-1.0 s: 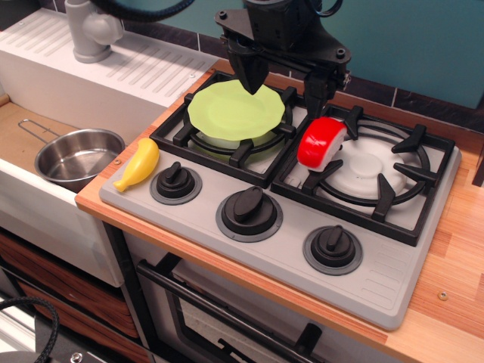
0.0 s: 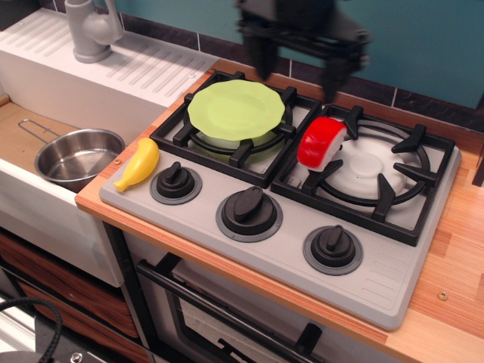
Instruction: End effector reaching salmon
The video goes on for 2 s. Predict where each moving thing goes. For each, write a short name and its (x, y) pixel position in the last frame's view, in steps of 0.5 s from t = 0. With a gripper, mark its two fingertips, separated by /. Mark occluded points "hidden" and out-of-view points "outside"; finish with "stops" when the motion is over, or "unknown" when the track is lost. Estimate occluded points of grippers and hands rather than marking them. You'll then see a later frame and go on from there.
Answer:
black robot gripper: (264, 80)/(328, 103) (280, 78)/(344, 98) (299, 93)/(358, 114) (294, 106)/(351, 128) (289, 118)/(344, 142)

